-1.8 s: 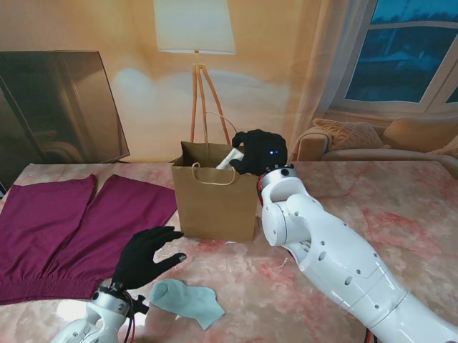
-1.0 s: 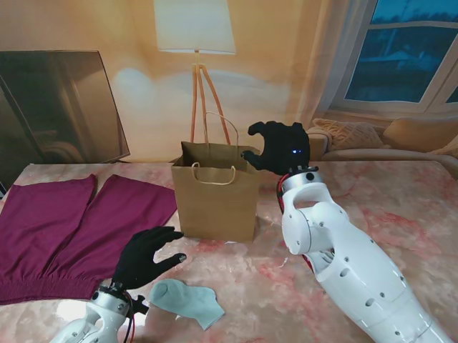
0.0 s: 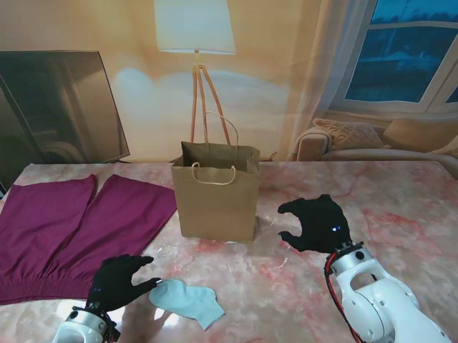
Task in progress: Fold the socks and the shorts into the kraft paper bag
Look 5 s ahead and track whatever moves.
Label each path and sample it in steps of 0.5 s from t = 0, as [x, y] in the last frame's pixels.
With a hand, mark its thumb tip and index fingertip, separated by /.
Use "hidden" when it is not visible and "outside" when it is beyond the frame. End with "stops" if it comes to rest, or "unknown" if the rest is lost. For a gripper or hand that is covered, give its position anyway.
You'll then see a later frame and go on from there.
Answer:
light blue sock: [188, 302] [188, 302] [186, 302] [180, 297] [160, 280] [165, 277] [163, 266] [166, 262] [170, 265] [171, 268] [170, 271]
left robot hand: [160, 281]/[152, 259] [161, 292]/[160, 269] [157, 294]/[157, 283] [152, 284]/[152, 274] [134, 265]/[135, 257] [143, 260]/[144, 252] [143, 249]/[143, 241] [148, 247]/[149, 240] [161, 260]/[162, 252] [172, 278]/[170, 262] [164, 267]/[159, 245]
right robot hand: [280, 234]/[279, 211] [284, 249]/[284, 228] [281, 247]/[281, 229] [281, 247]/[281, 231] [281, 249]/[281, 234] [282, 251]/[282, 235] [281, 251]/[282, 236] [282, 251]/[283, 237] stops

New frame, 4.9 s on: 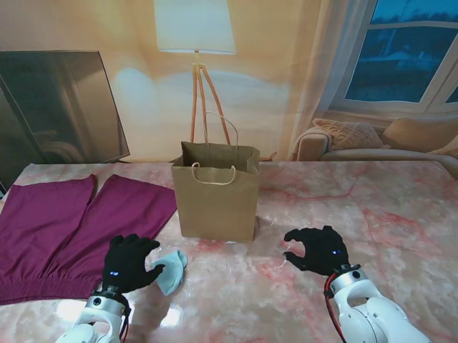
light blue sock: [170, 271] [170, 270] [170, 266] [167, 259] [146, 229] [133, 180] [155, 148] [180, 142] [196, 147] [201, 152] hidden
left robot hand: [163, 266]/[159, 244] [166, 273]/[161, 251] [167, 271]/[163, 253] [159, 260]/[160, 248] [135, 230]/[137, 220] [121, 181]/[123, 171] [142, 150]/[143, 139] [168, 144]/[170, 133] [184, 147]/[186, 136] [192, 150]/[192, 139] [196, 153]/[193, 135]

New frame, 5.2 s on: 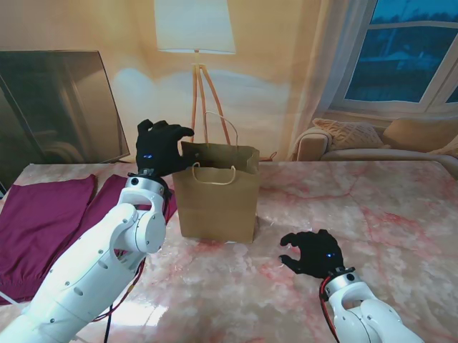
purple shorts: [73, 236] [73, 236] [73, 236] [73, 236] [73, 236] [74, 237] [80, 244] [92, 259] [99, 264] [100, 266] [108, 273]
left robot hand: [197, 154]/[193, 133] [174, 152]/[170, 134] [130, 186]/[126, 171] [116, 238]/[108, 229] [118, 276]/[106, 261] [116, 286]/[100, 276] [131, 288]/[111, 287] [160, 292]/[143, 291] [160, 301]/[144, 297] [123, 303]/[107, 299] [142, 319]/[124, 318]
right robot hand: [280, 257]/[281, 244] [281, 255]/[283, 242] [284, 254]/[286, 240] [282, 263]/[284, 248] [281, 278]/[283, 261] [279, 284]/[280, 266] [276, 286]/[277, 267] [272, 292]/[271, 275] [250, 308]/[244, 296] [213, 323]/[206, 312] [202, 333]/[194, 323]

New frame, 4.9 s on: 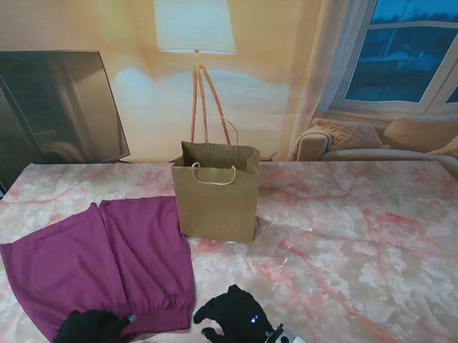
purple shorts: [105, 270] [120, 283] [129, 286] [132, 287] [152, 291] [185, 293] [204, 294] stops
left robot hand: [134, 317]/[115, 316] [177, 330]/[160, 327] [188, 331]/[175, 326] [177, 322]/[167, 317] [163, 304]/[160, 294] [164, 298]/[160, 290] [170, 306]/[159, 300] [171, 313]/[159, 307] [167, 312]/[160, 305] [154, 272]/[153, 253] [149, 243]/[151, 218]
right robot hand: [203, 331]/[195, 321] [198, 341]/[190, 333] [196, 339]/[190, 332] [204, 341]/[202, 331] [223, 334]/[225, 324] [254, 320]/[257, 311] [272, 306]/[275, 297] [278, 300]/[281, 292] [283, 302]/[286, 293] [290, 275]/[291, 262] [291, 257]/[290, 240]

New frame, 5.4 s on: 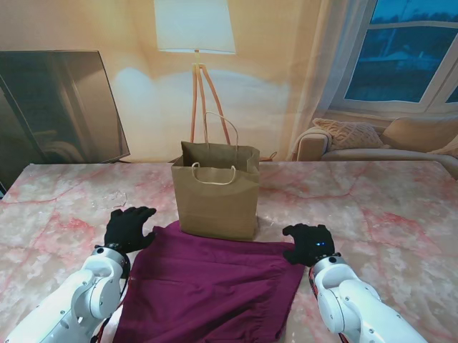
purple shorts: [206, 293] [206, 293] [206, 295] [207, 296] [211, 284] [214, 274] [214, 273] [212, 288] [211, 296] [215, 300] [216, 300]
left robot hand: [154, 234]/[155, 211] [161, 239]/[165, 217] [167, 242]/[169, 229] [165, 241]/[167, 229] [160, 228]/[163, 218] [156, 217]/[160, 208] [151, 219]/[155, 212] [144, 249]/[151, 241] [141, 288]/[150, 279] [150, 324]/[150, 310] [159, 320]/[152, 311]
right robot hand: [284, 254]/[283, 232] [283, 254]/[284, 232] [288, 260]/[283, 244] [286, 249]/[281, 235] [293, 233]/[287, 221] [298, 220]/[292, 210] [301, 227]/[294, 217] [301, 260]/[293, 252] [301, 291]/[292, 282] [303, 310]/[296, 293] [295, 290]/[296, 274]

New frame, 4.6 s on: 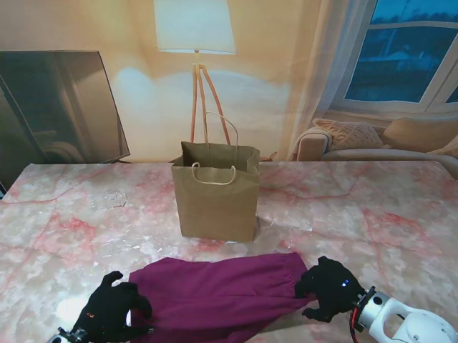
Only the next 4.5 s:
purple shorts: [215, 300] [216, 300] [216, 300] [216, 302] [218, 302] [238, 293] [259, 284] [276, 275] [260, 279] [244, 285]
left robot hand: [152, 329]/[150, 315] [160, 318]/[152, 310] [163, 307]/[158, 301] [165, 307]/[161, 302] [164, 304]/[161, 297] [166, 303]/[163, 296] [168, 301]/[166, 294] [169, 299]/[168, 293] stops
right robot hand: [303, 312]/[297, 294] [293, 286]/[296, 270] [283, 280]/[290, 251] [281, 285]/[287, 253] [284, 278]/[283, 261] [303, 262]/[304, 247] [323, 248]/[326, 233] [336, 235]/[340, 220] [293, 244]/[300, 228] [249, 263]/[258, 243]

